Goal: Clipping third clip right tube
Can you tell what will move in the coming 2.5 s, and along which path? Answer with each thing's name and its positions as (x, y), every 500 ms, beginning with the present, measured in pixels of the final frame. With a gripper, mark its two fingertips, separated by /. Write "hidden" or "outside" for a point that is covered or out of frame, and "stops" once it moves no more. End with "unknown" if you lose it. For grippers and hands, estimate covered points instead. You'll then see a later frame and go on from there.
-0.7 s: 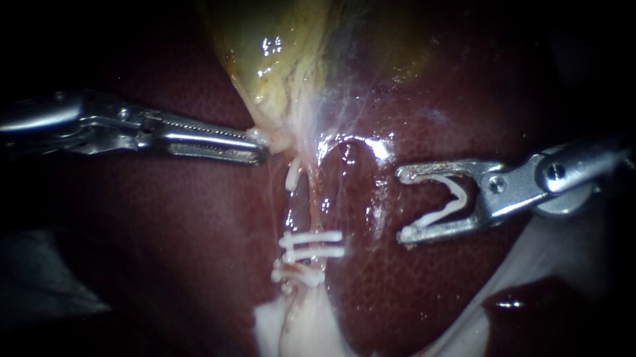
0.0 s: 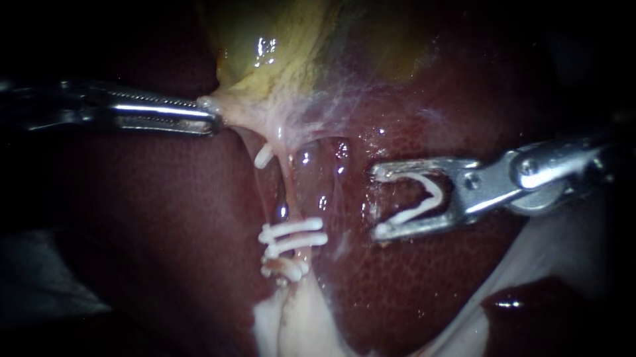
white surgical clip: (413, 198) (367, 197) (321, 195) (284, 194) stops
right gripper: (374, 172)/(376, 233) (329, 173)/(330, 226) (285, 174)/(284, 220) (249, 177)/(248, 213) (248, 181)/(249, 204) (247, 184)/(249, 199)

